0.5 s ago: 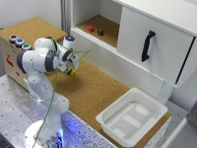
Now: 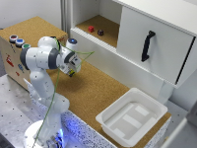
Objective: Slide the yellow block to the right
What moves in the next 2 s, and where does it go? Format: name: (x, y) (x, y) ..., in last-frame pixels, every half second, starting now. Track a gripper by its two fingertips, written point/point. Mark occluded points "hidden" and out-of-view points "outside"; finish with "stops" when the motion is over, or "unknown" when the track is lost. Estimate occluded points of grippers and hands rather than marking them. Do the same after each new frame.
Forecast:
yellow block: (72, 72) (73, 72) (74, 72) (78, 75) (82, 77)
gripper: (69, 69)/(69, 69) (71, 68)/(71, 68) (72, 68)/(72, 68) (75, 69)/(75, 69) (80, 72)/(80, 72)

